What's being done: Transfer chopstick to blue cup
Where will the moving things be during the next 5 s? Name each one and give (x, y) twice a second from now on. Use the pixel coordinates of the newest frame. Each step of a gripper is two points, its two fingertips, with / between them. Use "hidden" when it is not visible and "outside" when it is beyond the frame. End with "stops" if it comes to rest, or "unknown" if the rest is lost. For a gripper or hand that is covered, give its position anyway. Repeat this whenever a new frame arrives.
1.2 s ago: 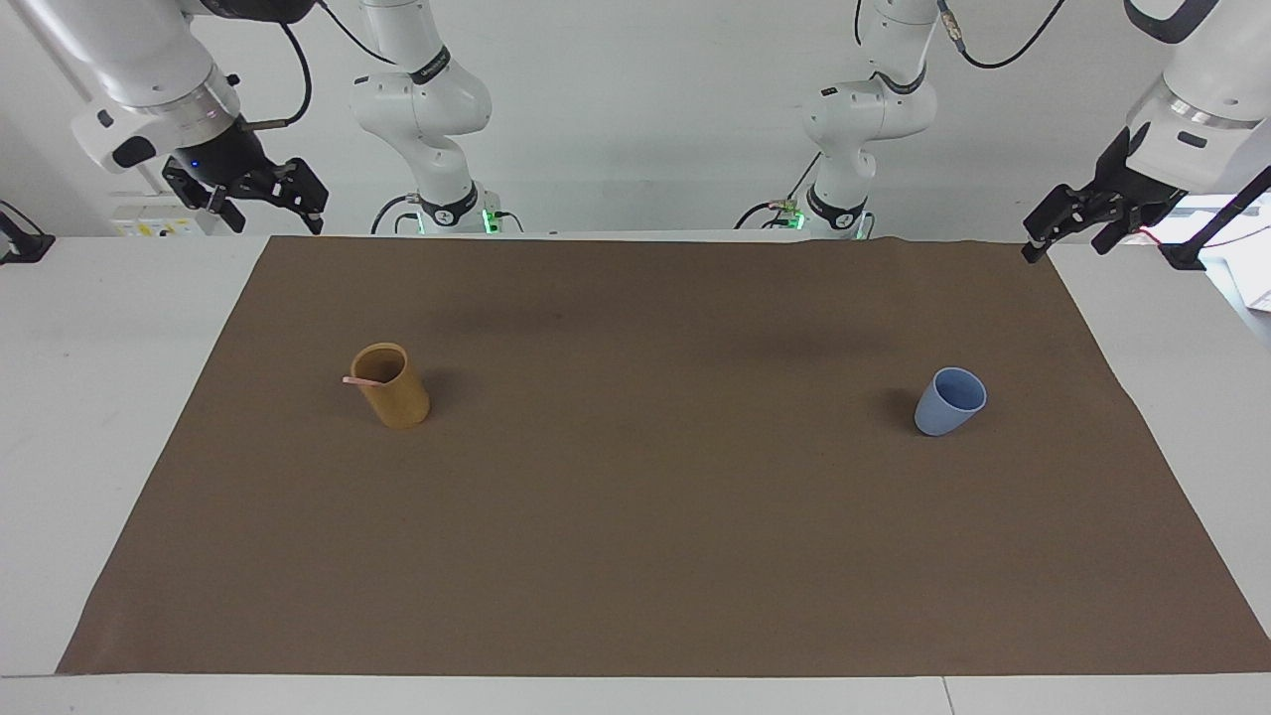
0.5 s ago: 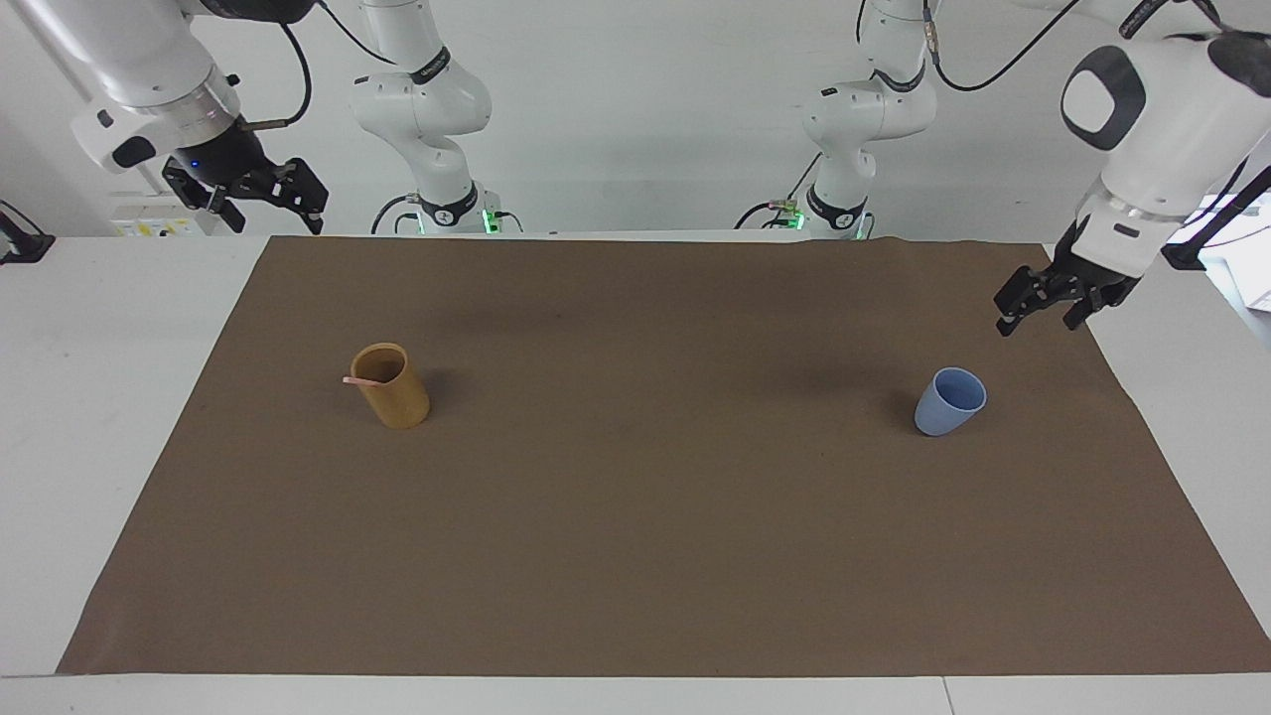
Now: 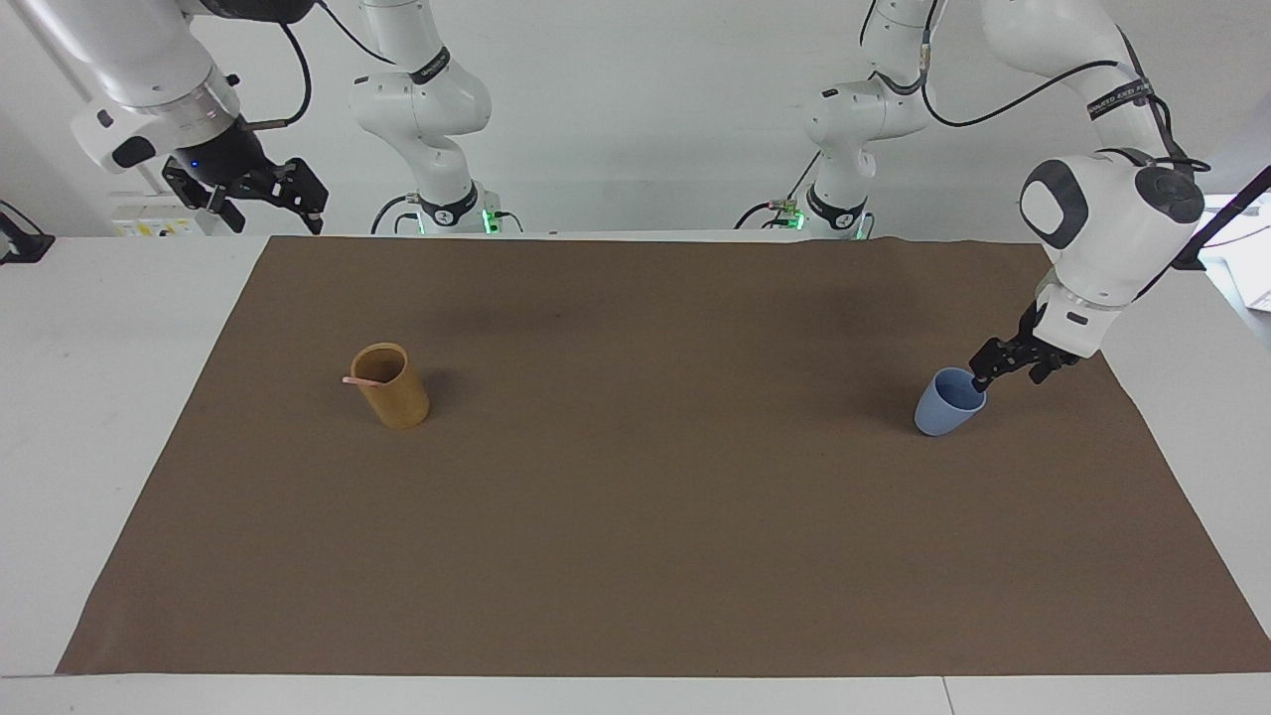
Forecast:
blue cup: (949, 401) (950, 401) (946, 403) (877, 410) (748, 396) (727, 397) stops
pink chopstick: (373, 383) (373, 383) (373, 383) (373, 383) (373, 383) (373, 383) (373, 383) (373, 383) (373, 383) (369, 383) (383, 346)
robot's left gripper: (982, 386)/(1035, 377) (963, 389)/(998, 382) (977, 389)/(980, 389) (897, 399)/(899, 399) (758, 379)/(760, 378) (744, 385)/(749, 383) (748, 364)/(793, 348) (973, 292)/(1031, 277) (982, 295)/(1043, 283) stops
robot's right gripper: (243, 228)/(316, 230) (243, 228)/(316, 230) (243, 228)/(316, 230) (243, 228)/(316, 230) (243, 228)/(315, 230) (257, 241)/(330, 241) (313, 330)/(379, 324) (332, 378)/(393, 373) (340, 391)/(384, 384) (355, 390)/(371, 387) (348, 379)/(354, 378)

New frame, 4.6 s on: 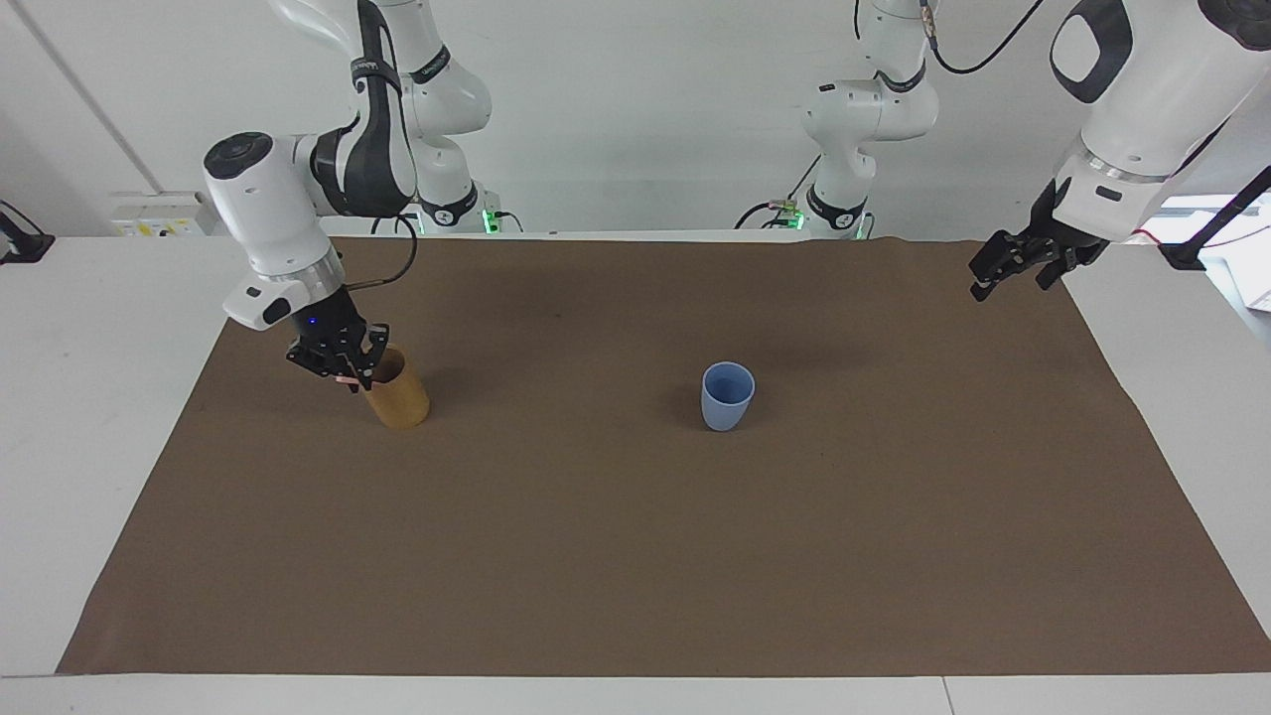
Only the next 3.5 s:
pink chopstick: (367, 383) (386, 339) (432, 300) (707, 306) (743, 342) (734, 384) (727, 403) (727, 403)
robot's right gripper: (358, 390)/(369, 388) (338, 370)/(344, 369) (434, 301)/(441, 299) (705, 307)/(711, 305) (749, 348)/(754, 346) (728, 360)/(750, 354) (603, 350)/(680, 344) (340, 278)/(421, 282)

